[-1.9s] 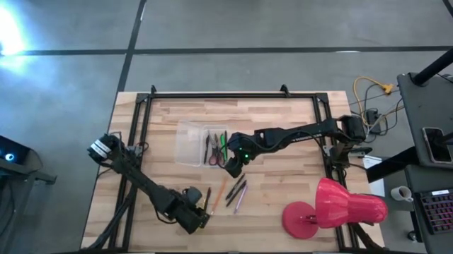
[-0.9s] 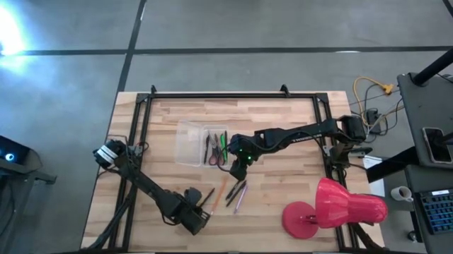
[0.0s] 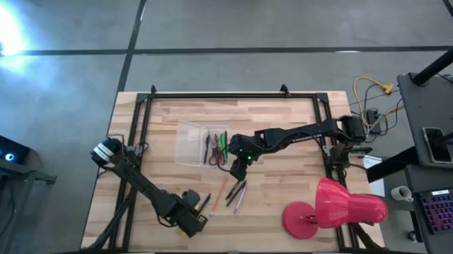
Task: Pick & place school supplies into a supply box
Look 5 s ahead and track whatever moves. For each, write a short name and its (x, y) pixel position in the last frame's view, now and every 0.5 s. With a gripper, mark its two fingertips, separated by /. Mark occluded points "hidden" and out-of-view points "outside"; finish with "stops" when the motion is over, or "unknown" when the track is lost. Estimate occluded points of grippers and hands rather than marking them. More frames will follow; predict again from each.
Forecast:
yellow pen: (190, 219) (190, 219) (190, 219) (190, 218) (195, 206) (204, 186) (212, 162) (214, 150) (209, 149) stops
robot's left gripper: (194, 215)/(194, 215) (197, 218)/(198, 219) (199, 220)/(203, 223) (191, 215)/(196, 217) (188, 215)/(190, 217) (197, 209)/(197, 209) (213, 162)/(213, 163) (212, 142)/(214, 142) (216, 146)/(219, 146) (219, 153)/(222, 153) (203, 152)/(206, 152)
robot's right gripper: (232, 170)/(234, 165) (232, 170)/(234, 165) (233, 169)/(235, 165) (233, 169)/(235, 165) (233, 169)/(235, 165) (233, 168)/(235, 164) (241, 155)/(243, 150) (250, 163)/(252, 158) (252, 167)/(254, 162) (250, 186)/(247, 180) (243, 184)/(241, 180)

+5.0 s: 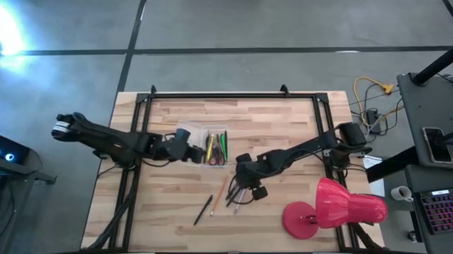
black pen: (203, 210) (203, 210) (202, 210) (198, 207) (198, 207) (198, 207) (198, 207) (198, 207) (198, 207) (195, 203) (197, 195)
orange pencil: (219, 196) (219, 196) (218, 195) (210, 190) (210, 190) (210, 190) (210, 190) (210, 190) (210, 190) (210, 190) (213, 192)
black pen: (235, 187) (235, 187) (235, 187) hidden (217, 146) stops
robot's left gripper: (203, 152)/(206, 152) (197, 143)/(200, 143) (197, 143)/(200, 144) (197, 143)/(200, 144) (197, 144)/(200, 144) (197, 146)/(200, 146) (200, 155)/(202, 156) (189, 199)/(193, 202) (200, 212)/(204, 214) (200, 207)/(203, 209) (191, 198)/(194, 201)
robot's right gripper: (243, 184)/(241, 180) (240, 184)/(238, 180) (239, 183)/(237, 180) (240, 172)/(240, 171) (219, 151)/(220, 151) (219, 163)/(221, 158) (257, 179)/(257, 173) (264, 183)/(264, 177) stops

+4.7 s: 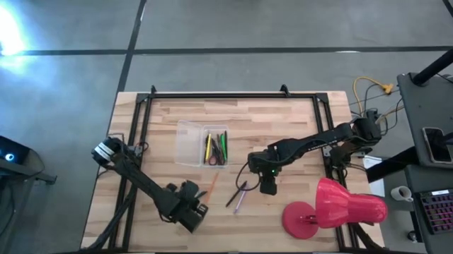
black pen: (193, 202) (199, 191) (204, 180) (209, 167) (211, 147) stops
orange pencil: (210, 190) (216, 193) (223, 196) (228, 198) (228, 198) (228, 198) (228, 198) (227, 198) (225, 197) (223, 197) (221, 196)
light purple pen: (241, 199) (241, 199) (241, 199) (241, 199) (241, 199) (241, 199) (241, 199) (241, 199) (233, 185) (223, 168) (213, 150)
robot's left gripper: (192, 198)/(195, 201) (190, 198)/(193, 201) (196, 208)/(196, 208) (212, 158)/(212, 158) (213, 146)/(215, 145) (220, 172)/(223, 174) (215, 185)/(217, 187) (213, 188)/(215, 189) (210, 189)/(212, 191) stops
robot's right gripper: (263, 183)/(263, 178) (263, 183)/(264, 178) (265, 183)/(265, 178) (268, 183)/(269, 178) (265, 185)/(266, 180) (258, 204)/(255, 199) (244, 209)/(240, 203) (247, 197)/(243, 192) (243, 188)/(243, 187) (218, 144)/(220, 144) (227, 154)/(231, 150)

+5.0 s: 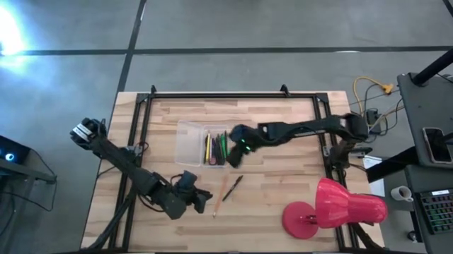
orange pencil: (221, 196) (221, 196) (221, 196) (217, 194) (203, 191) (206, 181) (213, 167) (218, 153) stops
robot's left gripper: (210, 193)/(212, 195) (219, 190)/(221, 191) (220, 191)/(223, 192) (216, 192)/(219, 193) (197, 190)/(197, 190) (213, 189)/(213, 189) (216, 147)/(216, 147) (212, 146)/(212, 146) (223, 180)/(223, 180) (216, 194)/(216, 194) (214, 199)/(214, 199)
robot's right gripper: (227, 154)/(231, 150) (255, 157)/(258, 152) (257, 158)/(261, 153) (259, 159)/(262, 154) (263, 160)/(266, 155) (263, 161)/(266, 156) (266, 149)/(271, 144) (269, 159)/(274, 155) (259, 190)/(257, 183) (244, 195)/(237, 187) (238, 188)/(232, 181)

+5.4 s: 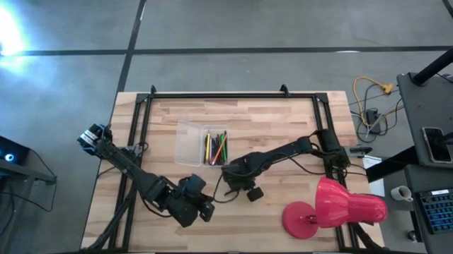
black pen: (238, 188) (228, 171) (219, 154) hidden hidden hidden (220, 150) stops
robot's left gripper: (214, 199)/(214, 199) (211, 196)/(211, 196) (207, 187)/(207, 187) (207, 186)/(207, 186) (205, 185)/(205, 185) (205, 185)/(205, 185) (205, 185)/(205, 185) (192, 174)/(192, 174) (165, 154)/(165, 154) (178, 155)/(178, 155) (189, 145)/(189, 145)
robot's right gripper: (246, 187)/(245, 186) (234, 176)/(235, 176) (220, 160)/(222, 159) (217, 152)/(218, 152) (215, 150)/(217, 148) (222, 164)/(224, 159) (222, 160)/(223, 157) (239, 164)/(240, 160) (247, 168)/(249, 165) (247, 152)/(249, 150) (243, 151)/(245, 149)

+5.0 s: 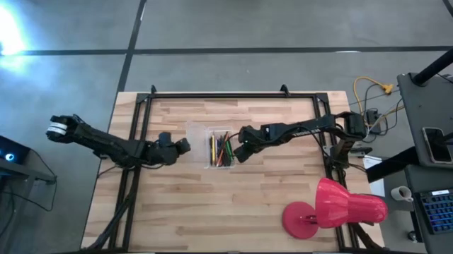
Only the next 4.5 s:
clear plastic supply box: (210, 147) (221, 149) (223, 153) (222, 156) (220, 161) (215, 162) stops
yellow pen: (214, 149) (218, 150) hidden hidden hidden hidden (207, 163) stops
black pen: (217, 150) (221, 151) hidden hidden hidden hidden (211, 162) stops
orange pencil: (223, 150) (229, 150) (230, 154) (228, 156) (227, 161) (222, 161) stops
black pen: (224, 150) (227, 152) (228, 155) (226, 158) (225, 162) (220, 163) stops
black pen: (221, 150) (225, 152) (225, 155) (224, 158) (222, 162) (217, 163) stops
light purple pen: (218, 152) (222, 152) hidden hidden hidden hidden (212, 163) stops
robot's left gripper: (189, 145)/(189, 145) (211, 148)/(211, 148) (226, 153)/(226, 153) (221, 160)/(221, 160) (219, 166)/(219, 166) (219, 166)/(219, 166) (218, 153)/(218, 153) (211, 142)/(211, 142) (224, 142)/(224, 142) (194, 143)/(194, 143)
robot's right gripper: (243, 151)/(245, 149) (239, 153)/(241, 152) (247, 161)/(249, 160) (240, 151)/(241, 150) (234, 161)/(235, 160) (236, 158)/(237, 157) (243, 149)/(243, 147) (271, 139)/(271, 136) (279, 155)/(278, 153) (284, 153)/(283, 151)

